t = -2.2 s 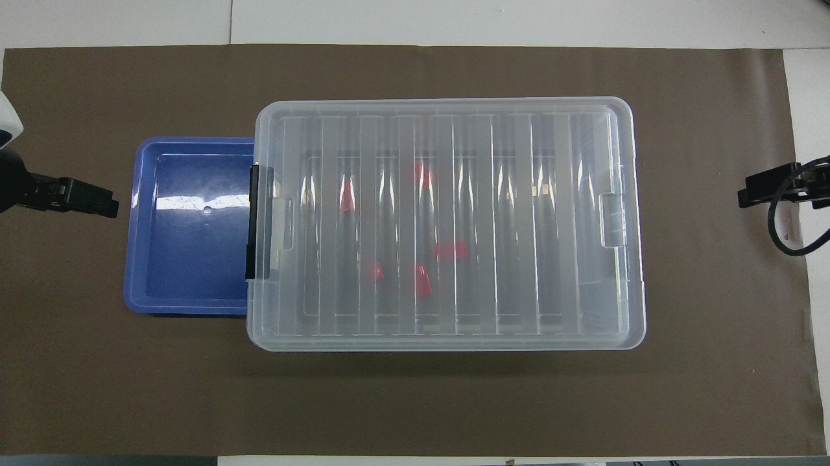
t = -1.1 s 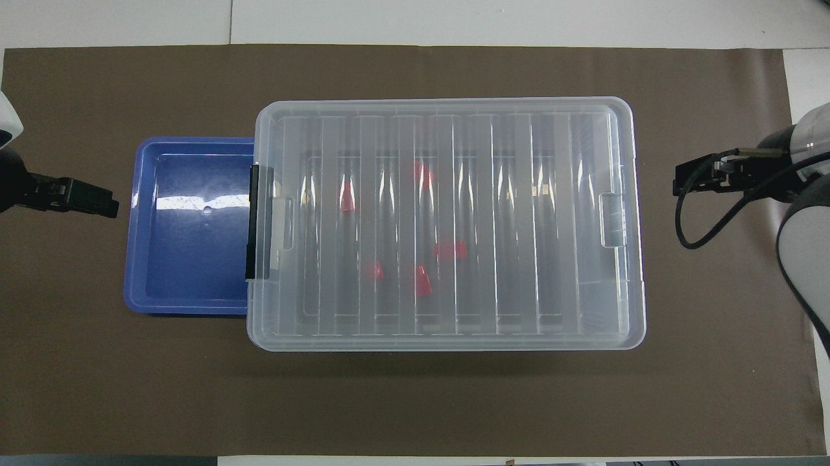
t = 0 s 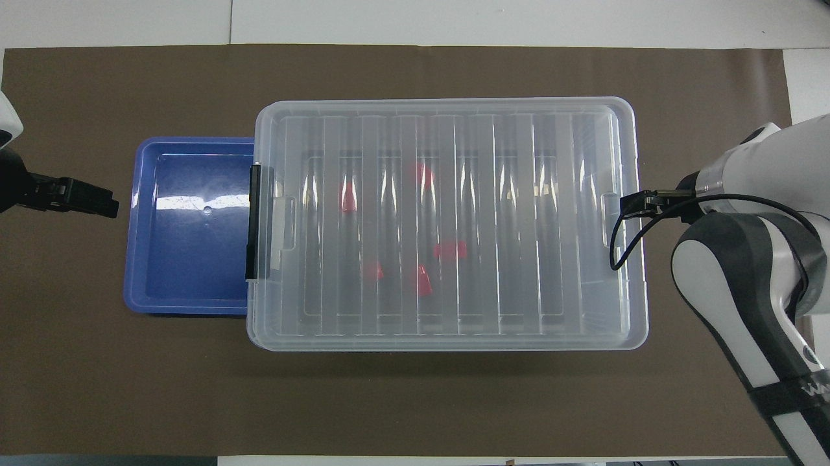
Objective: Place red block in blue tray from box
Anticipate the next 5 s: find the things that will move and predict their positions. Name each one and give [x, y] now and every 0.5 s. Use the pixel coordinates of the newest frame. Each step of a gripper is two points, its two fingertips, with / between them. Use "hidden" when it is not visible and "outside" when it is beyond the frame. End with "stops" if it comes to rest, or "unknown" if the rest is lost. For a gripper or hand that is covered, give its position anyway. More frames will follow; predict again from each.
clear plastic lid: [449, 223] [477, 223] [511, 223] [545, 224] [572, 224] [592, 225] [606, 226] stops
robot's left gripper: [106, 206]/[40, 201] [106, 206]/[40, 201] [106, 206]/[40, 201] [106, 206]/[40, 201] [108, 207]/[42, 201] [160, 193]/[94, 187] [283, 197]/[221, 198] [353, 195]/[301, 200] [365, 196]/[320, 199] [369, 204]/[327, 206] [356, 195]/[339, 197]
robot's right gripper: [682, 214]/[628, 211] [709, 209]/[655, 211] [726, 208]/[672, 211] [776, 209]/[722, 215] [801, 210]/[747, 218] [826, 211]/[771, 221] outside/[784, 223] outside/[791, 220] [805, 192]/[743, 200] [744, 205]/[676, 208] [768, 210]/[701, 209]

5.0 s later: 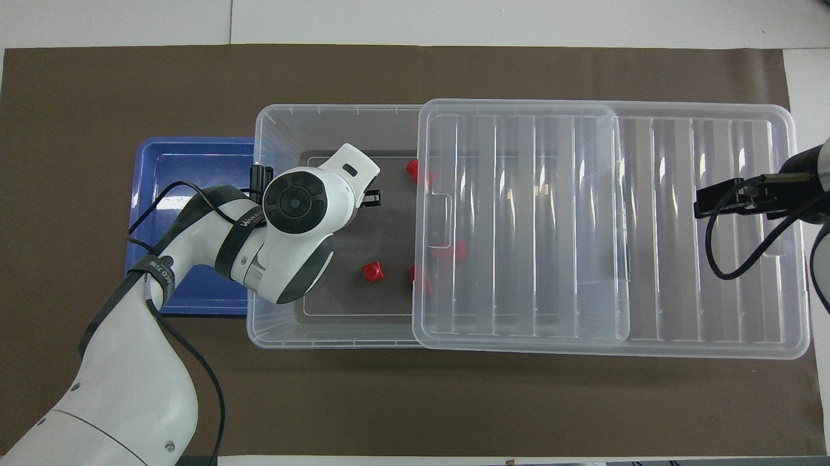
clear plastic lid: [610, 227] [610, 227] [610, 227] [610, 227] [610, 227] [610, 227] [610, 227] [604, 226] [580, 224] [529, 221] [489, 221]
red block: hidden hidden [249, 185] [208, 195] [193, 204] [196, 210] stops
robot's left gripper: [356, 195]/[339, 197] [325, 188]/[305, 191] [252, 193]/[231, 193] [195, 208]/[176, 208] [204, 214]/[187, 213] [206, 214]/[177, 214] [192, 189]/[138, 186] [158, 185]/[93, 180] [128, 184]/[56, 182] [120, 195]/[50, 190] [115, 197]/[45, 192]
robot's right gripper: [768, 210]/[701, 209] [775, 210]/[708, 209] [793, 211]/[725, 210] [797, 215]/[729, 215] [807, 206]/[758, 210] outside [823, 222]/[823, 222] [809, 222]/[809, 222] [771, 212]/[770, 212] [720, 206]/[719, 206] [676, 206]/[675, 205]

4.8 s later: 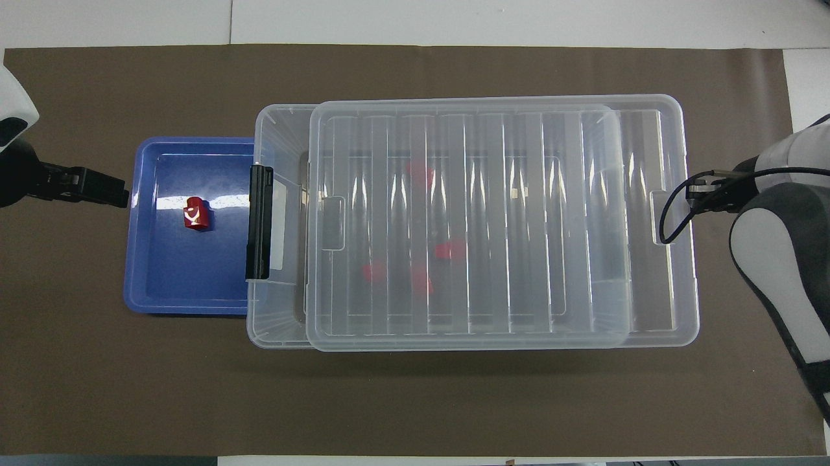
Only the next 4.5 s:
clear plastic lid: [501, 221] [473, 221] [459, 222] [450, 223] stops
robot's right gripper: [695, 205]/[694, 205] [663, 207]/[662, 207] [653, 207]/[652, 207] [645, 208]/[645, 208] [645, 209]/[644, 209] [697, 211]/[673, 207] [799, 215]/[730, 205] [809, 212]/[739, 206] [815, 207]/[745, 200] [819, 210]/[749, 202]

